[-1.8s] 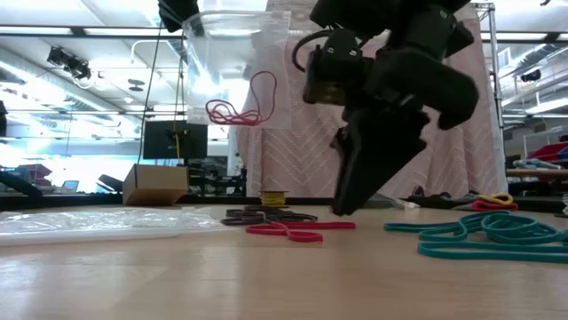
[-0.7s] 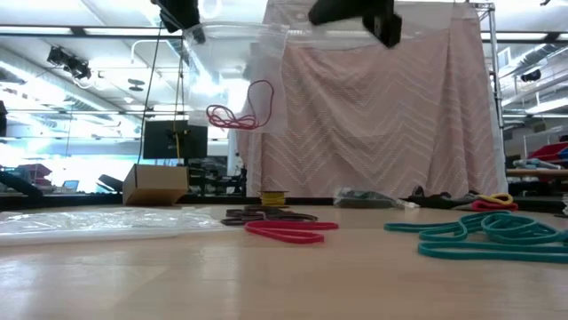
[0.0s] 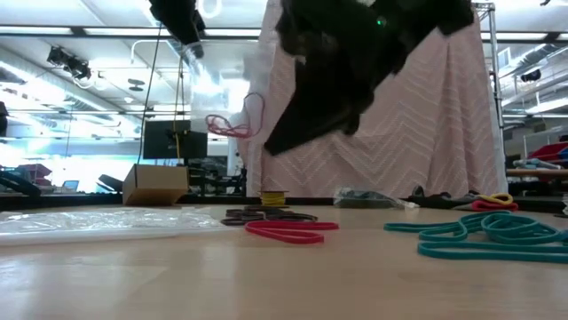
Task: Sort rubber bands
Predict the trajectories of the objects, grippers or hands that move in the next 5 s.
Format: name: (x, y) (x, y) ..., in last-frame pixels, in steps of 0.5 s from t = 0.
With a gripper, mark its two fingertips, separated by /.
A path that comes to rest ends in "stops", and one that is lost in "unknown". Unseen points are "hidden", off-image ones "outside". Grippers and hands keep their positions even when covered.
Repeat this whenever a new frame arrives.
clear zip bag: (229, 92) (225, 92) (225, 92) (225, 93) (227, 95) (252, 103) (277, 111) (294, 105) (311, 90) (319, 84) (320, 88)
red rubber band: (237, 120) (229, 122) (229, 122) (228, 124) (231, 124) (255, 133) (280, 142) (300, 137) (319, 122) (330, 116) (329, 124)
red rubber band: (290, 231) (290, 231) (290, 231) (290, 231) (280, 196) (287, 119) (293, 43) (307, 14) (311, 27) (311, 26) (308, 21)
robot's left gripper: (201, 56)/(201, 56) (195, 55)/(195, 55) (195, 55)/(195, 55) (194, 56)/(194, 56) (198, 59)/(198, 59) (215, 55)/(215, 55) (240, 79)/(240, 79) (258, 73)/(258, 73) (272, 60)/(272, 60) (276, 60)/(276, 60) (277, 66)/(277, 65)
robot's right gripper: (269, 149)/(270, 149) (257, 171)/(262, 180) (264, 180)/(267, 184) (267, 235)/(270, 233) (262, 159)/(262, 159) (285, 15)/(285, 15) outside (307, 11)/(307, 11) (308, 15)/(308, 15) outside outside

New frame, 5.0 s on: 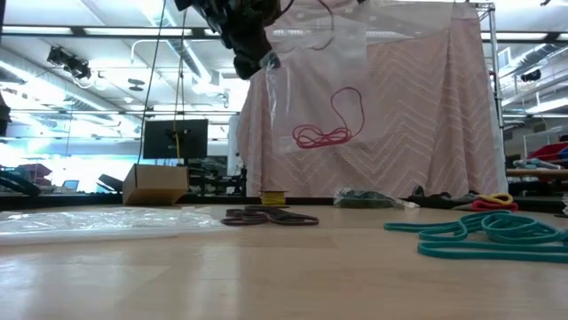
clear zip bag: (320, 88) (319, 89) (316, 93) (312, 109) (315, 105) (324, 90) (334, 68) (332, 68) (304, 94) (302, 100) (305, 50)
red rubber band: (329, 124) (328, 124) (325, 128) (319, 145) (322, 139) (331, 123) (343, 99) (343, 100) (310, 127) (307, 128) (311, 76)
red rubber band: (308, 21) (296, 26) (298, 20) (296, 9) (306, 25) (312, 34) (319, 46) (328, 96) (294, 115) (296, 124) (296, 75)
robot's left gripper: (277, 66)/(277, 65) (276, 67)/(276, 67) (273, 69)/(273, 69) (271, 80)/(271, 80) (272, 79)/(272, 79) (282, 58)/(282, 58) (287, 45)/(287, 45) (286, 46)/(286, 46) (266, 64)/(266, 64) (267, 69)/(267, 69) (266, 25)/(266, 25)
robot's right gripper: outside outside outside outside outside outside (312, 0)/(312, 0) (315, 3)/(317, 8) outside/(328, 9) outside/(329, 8) (346, 25)/(349, 33)

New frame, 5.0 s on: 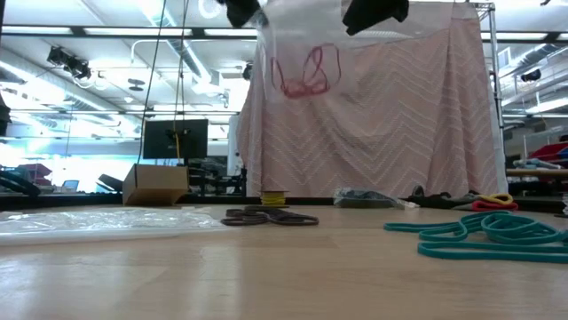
clear zip bag: (305, 50) (330, 14) (347, 20) (348, 20) (349, 18) (350, 21) (350, 23) (350, 25) (350, 26) (352, 24) (356, 21)
red rubber band: (311, 76) (343, 36) (362, 44) (362, 43) (368, 36) (366, 42) (361, 48) (356, 54) (350, 60) (351, 58) (355, 53)
red rubber band: (296, 75) (321, 36) (339, 43) (338, 43) (342, 43) (343, 49) (340, 53) (335, 55) (331, 58) (332, 56) (335, 52)
robot's left gripper: (266, 25)/(266, 25) outside outside outside (304, 0)/(304, 0) (305, 6)/(305, 6) (305, 6)/(305, 6) (305, 6)/(305, 6) (306, 5)/(306, 4) outside outside
robot's right gripper: (346, 25)/(349, 33) (382, 3)/(383, 11) outside/(395, 9) outside outside outside outside outside outside outside outside

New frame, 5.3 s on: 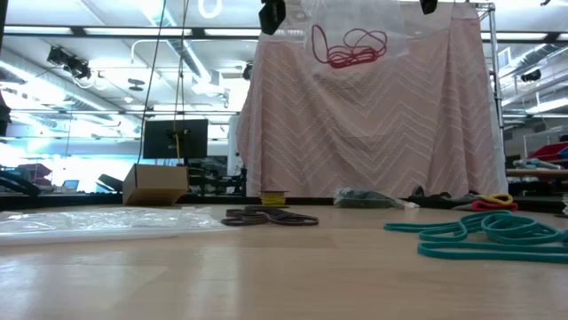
clear zip bag: (358, 20) (374, 23) (391, 28) (369, 37) (361, 37) (360, 39) (359, 36) (357, 32) (363, 36) (367, 43) (367, 42)
red rubber band: (357, 51) (388, 47) (419, 44) (390, 60) (384, 62) (382, 64) (380, 60) (377, 55) (388, 58) (396, 65) (396, 61)
red rubber band: (336, 50) (363, 53) (389, 59) (360, 69) (351, 69) (351, 71) (348, 66) (344, 61) (356, 68) (367, 79) (364, 76)

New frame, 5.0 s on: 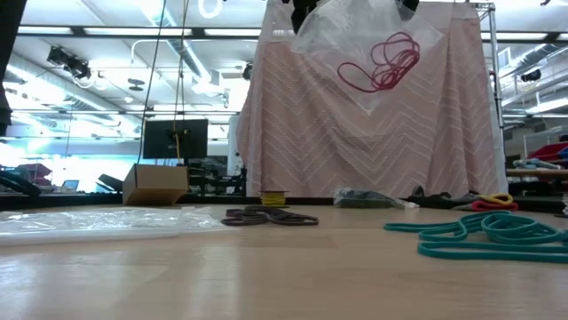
clear zip bag: (367, 42) (369, 41) (373, 38) (386, 35) (392, 36) (387, 40) (384, 42) (386, 38) (384, 40) (380, 44) (379, 46)
red rubber band: (396, 61) (396, 60) (399, 56) (413, 48) (420, 47) (415, 57) (413, 61) (416, 55) (415, 57) (406, 65) (402, 71)
red rubber band: (364, 76) (365, 75) (369, 71) (392, 67) (402, 68) (395, 75) (392, 77) (394, 70) (391, 72) (386, 78) (384, 82)

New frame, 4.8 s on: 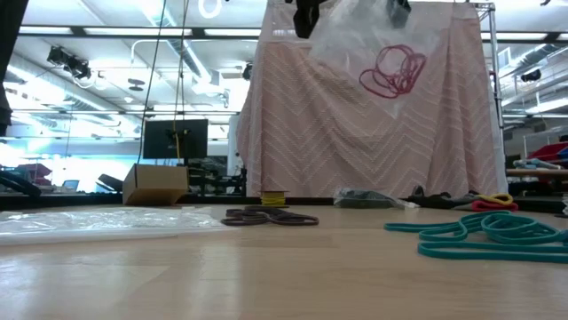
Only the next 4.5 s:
clear zip bag: (377, 46) (381, 46) (381, 45) (381, 43) (380, 43) (378, 45) (378, 46) (379, 44) (384, 45) (400, 50)
red rubber band: (401, 70) (404, 71) (406, 69) (407, 66) (408, 66) (406, 67) (405, 68) (408, 64) (412, 65) (426, 67)
red rubber band: (384, 82) (384, 83) (384, 80) (384, 77) (383, 76) (381, 78) (380, 78) (385, 75) (394, 76) (422, 81)

